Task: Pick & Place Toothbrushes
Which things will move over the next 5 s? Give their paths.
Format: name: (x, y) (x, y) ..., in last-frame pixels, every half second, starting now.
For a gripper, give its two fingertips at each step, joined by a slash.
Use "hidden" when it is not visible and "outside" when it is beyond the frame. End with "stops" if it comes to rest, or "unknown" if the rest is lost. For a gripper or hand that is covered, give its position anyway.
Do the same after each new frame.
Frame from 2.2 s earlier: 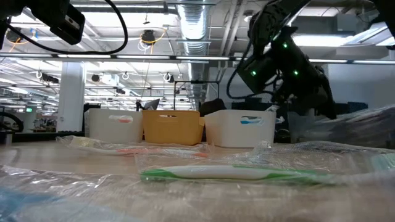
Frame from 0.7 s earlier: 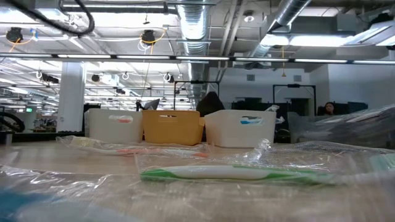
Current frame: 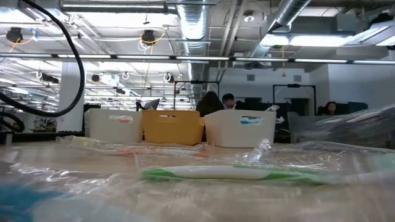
wrapped purple toothbrush: hidden (28, 175) hidden hidden hidden hidden hidden (273, 26) (293, 50) (313, 73) (338, 76)
wrapped blue toothbrush: (56, 206) (182, 160) stops
wrapped green toothbrush: (267, 173) (336, 182) stops
robot's right gripper: outside outside outside outside outside outside outside (271, 7)/(271, 8) (351, 68)/(351, 68) (321, 86)/(321, 86) (339, 74)/(339, 74)

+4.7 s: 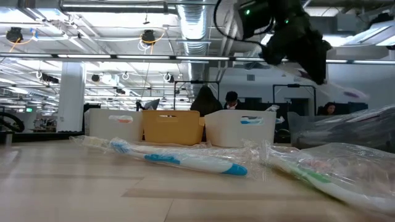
wrapped purple toothbrush: (321, 83) (350, 72) (345, 58) (317, 42) (302, 44) (305, 73) (309, 103) (310, 120) hidden hidden hidden
robot's left gripper: outside outside outside outside outside outside outside outside outside outside (73, 32)/(27, 13)
robot's right gripper: (322, 85)/(322, 85) (372, 68)/(372, 68) (385, 84)/(386, 84) (333, 77)/(333, 76) (308, 41)/(309, 41) (326, 81)/(326, 81) (319, 93)/(322, 94) (316, 99)/(322, 100) (326, 99)/(348, 101) (323, 57)/(341, 65) outside

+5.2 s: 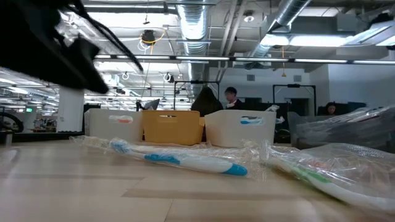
wrapped orange toothbrush with yellowish bristles: (143, 148) (143, 148) (143, 148) (143, 148) (139, 136) (128, 75) (127, 36) (120, 66) (114, 96) (108, 115) hidden
robot's left gripper: (108, 88)/(88, 84) (100, 138)/(82, 142) (121, 133)/(109, 139) (108, 153)/(94, 158) (95, 153)/(94, 153) (121, 77)/(121, 77) (121, 45)/(121, 45) (113, 89)/(113, 89) (107, 102)/(109, 101) (106, 103)/(110, 100) (112, 87)/(116, 84)

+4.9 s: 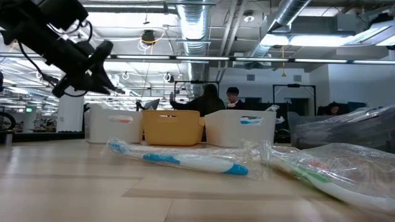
wrapped blue toothbrush: (182, 160) (182, 160) (182, 160) (182, 160) (182, 160) (179, 158) (177, 150) (210, 121) (243, 93) (260, 85) (255, 107)
wrapped green toothbrush: (336, 182) (336, 182) (336, 182) (336, 182) (336, 182) (337, 182) (338, 182) (341, 181) (344, 180) stops
robot's left gripper: (109, 94)/(114, 91) (106, 67)/(107, 60) (47, 45)/(40, 29) (39, 74)/(31, 60) (48, 74)/(40, 61) (47, 75)/(39, 62) (47, 76)/(39, 63) (47, 77)/(39, 64) (46, 77)/(38, 64) (65, 80)/(59, 69) (64, 80)/(58, 69)
robot's right gripper: outside outside outside/(220, 35) (206, 46)/(209, 62) (176, 118)/(182, 117) (171, 185)/(188, 173) (182, 164)/(183, 163) (238, 68)/(238, 67) (251, 61)/(252, 60) (256, 92)/(256, 92) (248, 110)/(251, 107)

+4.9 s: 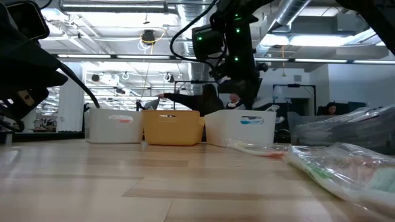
wrapped blue toothbrush: (254, 105) (257, 113) stops
wrapped orange toothbrush: (295, 157) (295, 157) (295, 157) (295, 157) (295, 157) (295, 157) (295, 157) (295, 157) (276, 152) (261, 109) (274, 19)
robot's left gripper: (64, 80)/(58, 69) (64, 80)/(58, 69) (63, 80)/(57, 69) (61, 80)/(54, 68) (61, 80)/(55, 68) (61, 80)/(55, 68) (61, 80)/(54, 69) (61, 81)/(54, 70) (61, 81)/(55, 70) (83, 61)/(78, 51) (117, 17)/(113, 5)
robot's right gripper: (249, 110)/(251, 109) (251, 108)/(257, 100) (226, 58)/(235, 55) outside (378, 15)/(339, 15) (307, 73)/(291, 72) (309, 137)/(300, 129) (309, 167)/(302, 160) (289, 164)/(288, 163) (258, 130)/(257, 130) outside

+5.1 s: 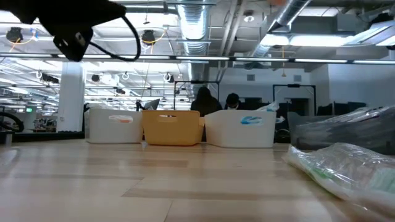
wrapped orange toothbrush: (276, 1) hidden hidden hidden hidden hidden hidden hidden (139, 28) (131, 45) (120, 65)
robot's left gripper: (122, 11)/outside outside outside outside outside outside outside outside outside (127, 18)/(127, 17) (116, 53)/(116, 53)
robot's right gripper: outside outside outside outside outside outside outside (280, 14)/(269, 16) (252, 51)/(252, 41) (214, 50)/(216, 44) (189, 46)/(189, 45)

